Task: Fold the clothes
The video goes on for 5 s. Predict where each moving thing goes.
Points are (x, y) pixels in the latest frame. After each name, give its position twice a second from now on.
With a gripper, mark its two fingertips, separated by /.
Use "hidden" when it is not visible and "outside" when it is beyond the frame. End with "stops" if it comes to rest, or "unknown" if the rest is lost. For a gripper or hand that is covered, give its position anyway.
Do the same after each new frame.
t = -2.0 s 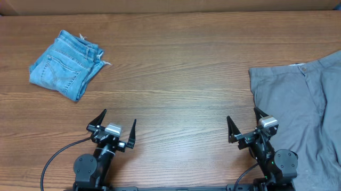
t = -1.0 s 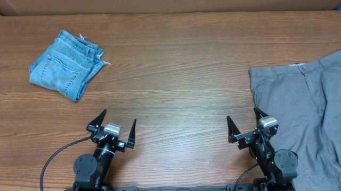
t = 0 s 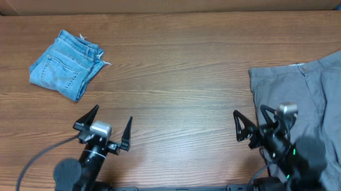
gray shorts: (306, 125) (306, 125) (306, 125) (307, 125) (308, 124) (271, 118) (222, 109) (220, 109) (220, 109) (219, 109) (202, 101)
robot's left gripper: (99, 106)/(131, 117) (100, 87)/(131, 96) (112, 82)/(140, 90) (114, 83)/(141, 91) (114, 86)/(140, 93) (103, 75)/(134, 83) (84, 65)/(120, 74) (145, 59)/(170, 70) (180, 60)/(194, 67) (183, 68)/(191, 71) (152, 59)/(152, 59)
robot's right gripper: (235, 111)/(260, 106) (234, 76)/(259, 80) (249, 73)/(265, 80) (247, 79)/(258, 84) (257, 82)/(257, 82) (230, 50)/(230, 50) (160, 87)/(182, 76) (212, 62)/(240, 58) (216, 77)/(243, 74) (216, 80)/(242, 77) (216, 81)/(243, 78)

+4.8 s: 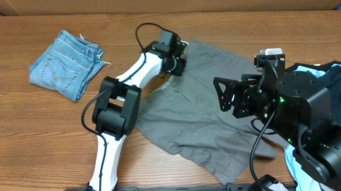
gray shorts: (217, 109) (179, 90) (172, 86) (172, 86) (172, 86) (172, 86) (172, 86) (172, 84) (170, 80) (168, 83) (163, 95)
robot's left gripper: (180, 67)/(180, 67) (106, 51)/(116, 47) (89, 33)/(105, 31) (68, 71)/(91, 68) (86, 102)/(102, 98) (88, 103)/(105, 99) (87, 109)/(103, 104) (98, 118)/(104, 116) (104, 130)/(104, 129) (89, 116)/(90, 116) (82, 99)/(82, 99)
robot's right gripper: (216, 80)/(242, 77) (214, 81)/(240, 78) (213, 88)/(245, 89) (218, 114)/(244, 119) (206, 154)/(225, 159) (208, 162)/(214, 164) (212, 161)/(212, 161) (213, 144)/(213, 144) (223, 128)/(224, 128) (236, 108)/(236, 108) (240, 74)/(241, 75)

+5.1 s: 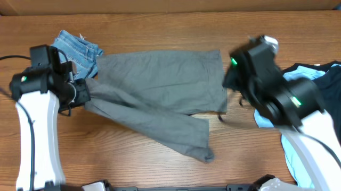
gray shorts: (161, 97) (161, 97) (161, 97) (161, 97) (161, 97) (161, 94) (159, 90) (162, 86) (164, 84) (161, 83) (161, 83)
robot's left gripper: (83, 99)/(83, 99) (87, 103)/(87, 103) (85, 104)/(85, 104) (84, 105)/(85, 104) (85, 105)/(85, 105) (85, 105)/(85, 105) (83, 115)/(83, 115) (75, 102)/(75, 102) (82, 71)/(85, 70) (81, 77)/(104, 69) (84, 97)/(109, 89)
robot's right gripper: (238, 68)/(238, 68) (225, 89)/(234, 91) (196, 134)/(209, 133) (189, 147)/(206, 145) (191, 146)/(206, 145) (202, 146)/(202, 146) (221, 114)/(221, 114) (240, 88)/(240, 88) (229, 51)/(229, 51) (234, 60)/(256, 68) (228, 105)/(246, 111)

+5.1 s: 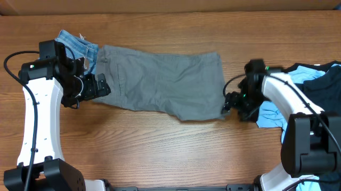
gray shorts: (161, 83) (173, 85) (189, 88) (192, 89) (192, 91) (181, 96) (175, 98) stops
robot's left gripper: (84, 99)/(110, 91) (84, 99)/(110, 91) (91, 98)/(116, 92) (119, 106)/(139, 103) (132, 111)/(132, 111) (110, 111)/(114, 109) (111, 102)/(121, 99) (96, 105)/(120, 98) (94, 107)/(119, 100) (104, 108)/(123, 104) (120, 106)/(120, 106)
robot's right gripper: (222, 114)/(239, 121) (218, 115)/(218, 115) (260, 99)/(260, 99) (261, 101)/(261, 101) (261, 103)/(261, 103) (250, 100)/(267, 109) (217, 92)/(226, 96) (186, 113)/(188, 114) (185, 122)/(186, 123) stops

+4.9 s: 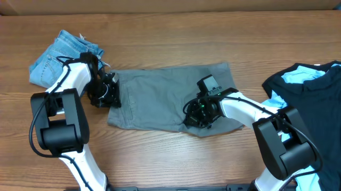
gray shorts: (176, 99) (167, 102) (150, 101) (166, 105) (166, 106) (166, 107) (167, 109) (166, 110) (169, 110) (146, 88) (113, 58)
robot's left gripper: (119, 106)/(120, 106) (104, 101)/(105, 101) (117, 80)/(117, 80) (166, 95)/(180, 98) (146, 85)/(173, 88) (137, 102)/(141, 102) (131, 117)/(144, 116) (122, 115)/(144, 109) (143, 115)/(156, 112) (144, 110)/(145, 110) (83, 51)/(84, 50)
robot's right gripper: (185, 122)/(186, 123) (189, 121)/(189, 121) (216, 101)/(217, 102) (239, 100)/(239, 100) (225, 95)/(230, 97) (185, 109)/(186, 109) (190, 123)/(190, 123) (191, 123)/(191, 123) (190, 122)/(190, 122) (195, 124)/(195, 124) (195, 99)/(195, 99)

